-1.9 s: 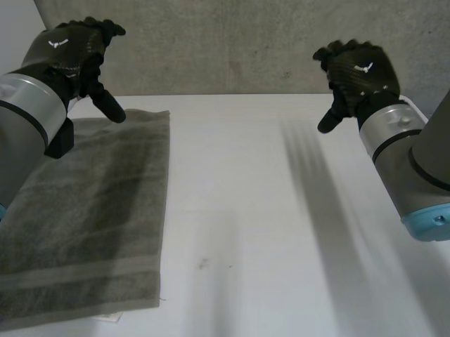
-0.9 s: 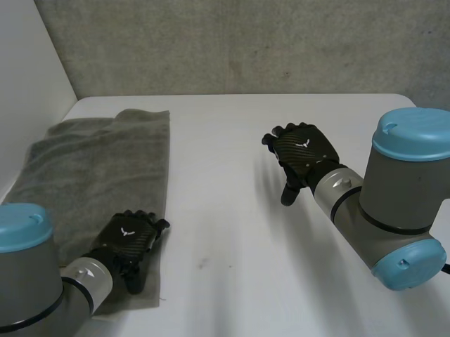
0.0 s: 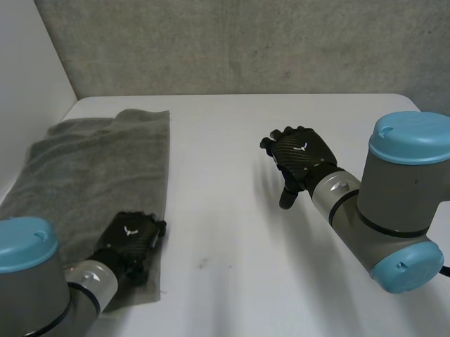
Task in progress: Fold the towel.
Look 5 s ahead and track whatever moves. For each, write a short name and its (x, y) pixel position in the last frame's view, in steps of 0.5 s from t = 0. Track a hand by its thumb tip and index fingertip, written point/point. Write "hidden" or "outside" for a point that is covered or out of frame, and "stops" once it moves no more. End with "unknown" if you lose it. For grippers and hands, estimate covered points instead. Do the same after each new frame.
gray towel: (86, 209) (86, 204) (88, 200) (126, 183) (180, 180) (180, 180) (180, 180) (184, 179) (212, 179) (257, 192) (257, 192)
left robot hand: (141, 281)/(162, 231) (143, 257)/(158, 219) (143, 253)/(159, 217) (221, 203)/(237, 167) (283, 186)/(302, 136) (168, 160)/(182, 99) (124, 213)/(140, 176) (151, 201)/(164, 184) (237, 190)/(253, 160) (317, 223)/(345, 168) (268, 209)/(291, 160)
right robot hand: (285, 206)/(262, 145) (285, 204)/(262, 144) (287, 201)/(265, 140) (352, 148)/(343, 85) (381, 132)/(377, 68) (356, 155)/(348, 93) (291, 207)/(274, 148) (289, 218)/(272, 159) (352, 156)/(346, 93) (383, 143)/(384, 83) (349, 160)/(349, 121)

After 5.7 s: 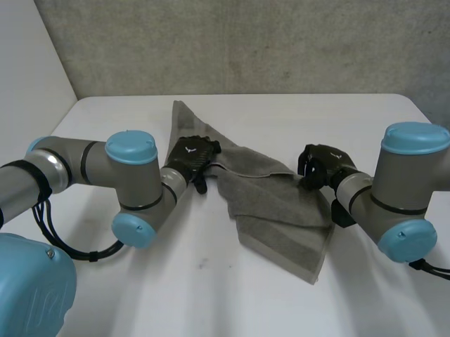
gray towel: (257, 192) (259, 189) (269, 186) (255, 188) (233, 184) (239, 141) (245, 107) (249, 158) (250, 160) (261, 179) (251, 107)
left robot hand: (202, 190)/(218, 150) (200, 184)/(215, 143) (193, 175)/(203, 145) (140, 166)/(148, 147) (97, 153)/(108, 134) (113, 120)/(124, 99) (102, 115)/(111, 92) (98, 173)/(108, 150) (98, 176)/(108, 154) (77, 208)/(94, 189) (64, 117)/(75, 96)
right robot hand: (304, 184)/(301, 172) (300, 174)/(297, 155) (303, 152)/(299, 138) (295, 177)/(284, 161) (286, 187)/(272, 169) (294, 138)/(281, 115) (313, 157)/(297, 123) (339, 213)/(329, 164) (361, 205)/(356, 187) (436, 217)/(408, 183) (429, 120)/(412, 91)

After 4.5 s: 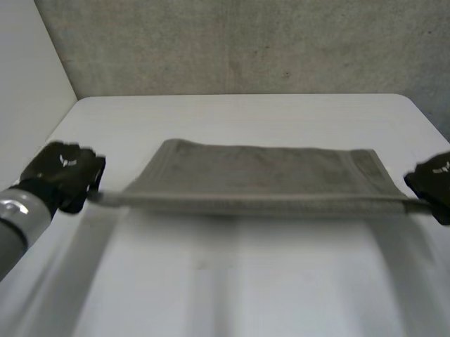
gray towel: (262, 180) (250, 104) (240, 69) (236, 179) (244, 228) (243, 219) (243, 211) (243, 211) (244, 212) (246, 215) (244, 220)
left robot hand: (76, 209)/(94, 190) (63, 113)/(74, 92) (62, 69)/(68, 48) (92, 206)/(102, 189) (74, 219)/(90, 200) (91, 202)/(111, 165) (105, 190)/(127, 138) (102, 195)/(124, 140) (101, 193)/(123, 136) (106, 191)/(128, 132) (140, 200)/(165, 138)
right robot hand: (439, 218)/(410, 183) (429, 116)/(412, 87) (408, 67)/(399, 41) (365, 200)/(344, 171) (394, 220)/(367, 192) (386, 206)/(362, 166) (382, 199)/(362, 152) (399, 222)/(380, 187) (312, 220)/(289, 185) (226, 215)/(197, 175) (263, 229)/(233, 175)

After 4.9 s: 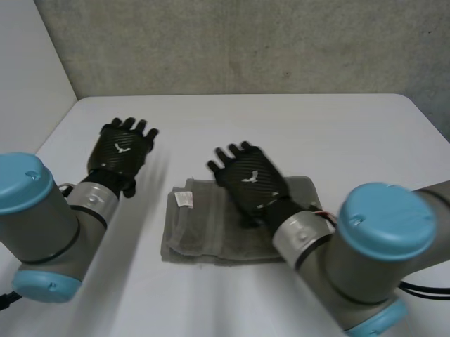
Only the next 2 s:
gray towel: (244, 220) (246, 220) (215, 221) (214, 225) (214, 225)
left robot hand: (129, 194)/(154, 132) (184, 227)/(211, 164) (148, 212)/(166, 147) (169, 183)/(186, 109) (174, 242)/(181, 180)
right robot hand: (245, 223)/(211, 165) (336, 251)/(320, 215) (195, 256)/(165, 218) (233, 211)/(211, 141) (242, 244)/(227, 192)

